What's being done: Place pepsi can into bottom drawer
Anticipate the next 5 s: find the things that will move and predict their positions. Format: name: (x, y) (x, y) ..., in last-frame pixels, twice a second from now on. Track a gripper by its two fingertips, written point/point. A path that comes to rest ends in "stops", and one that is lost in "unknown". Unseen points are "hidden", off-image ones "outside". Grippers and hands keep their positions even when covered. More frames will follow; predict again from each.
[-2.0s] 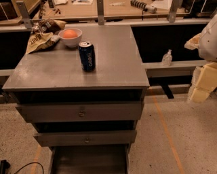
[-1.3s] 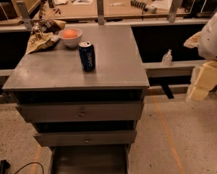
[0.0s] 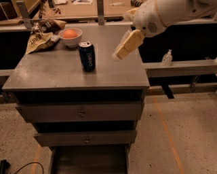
blue pepsi can: (87, 56) (87, 56) (87, 56) (87, 56) (87, 56) (87, 56) (87, 55) (88, 54) (86, 52) (83, 51) (80, 55)
robot gripper: (115, 58)/(123, 16) (103, 55)/(112, 16) (97, 54)/(106, 17) (93, 55)/(102, 20) (90, 57)/(96, 24) (87, 60)/(91, 34) (86, 60)/(89, 48) (87, 59)/(89, 46) (85, 57)/(88, 44) (82, 58)/(85, 43) (78, 62)/(82, 47)

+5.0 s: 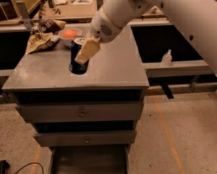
blue pepsi can: (80, 55) (72, 75) (69, 94) (70, 110) (72, 123) (75, 132) (76, 135) (80, 140) (87, 150) (92, 153) (92, 155)
robot gripper: (78, 62)/(82, 47) (70, 82)/(74, 65) (67, 101)/(72, 84) (67, 118)/(72, 100) (68, 134)/(74, 115) (71, 144)/(77, 125) (72, 147)/(78, 128) (77, 151)/(82, 133) (85, 159)/(90, 142) (89, 162)/(94, 146) (89, 163)/(94, 147)

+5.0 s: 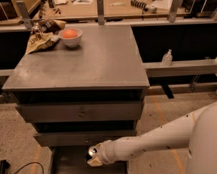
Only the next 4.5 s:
blue pepsi can: (92, 155) (94, 160) (96, 164) (96, 164) (96, 164) (97, 164) hidden hidden (112, 171) (113, 171)
robot gripper: (89, 163)/(94, 147) (92, 168)/(96, 152) (94, 172)/(97, 158) (94, 171)/(98, 158) (94, 171)/(97, 158) (93, 171)/(99, 154) (92, 173)/(101, 149) (96, 172)/(106, 148) (103, 167)/(112, 151) (108, 166)/(109, 157)

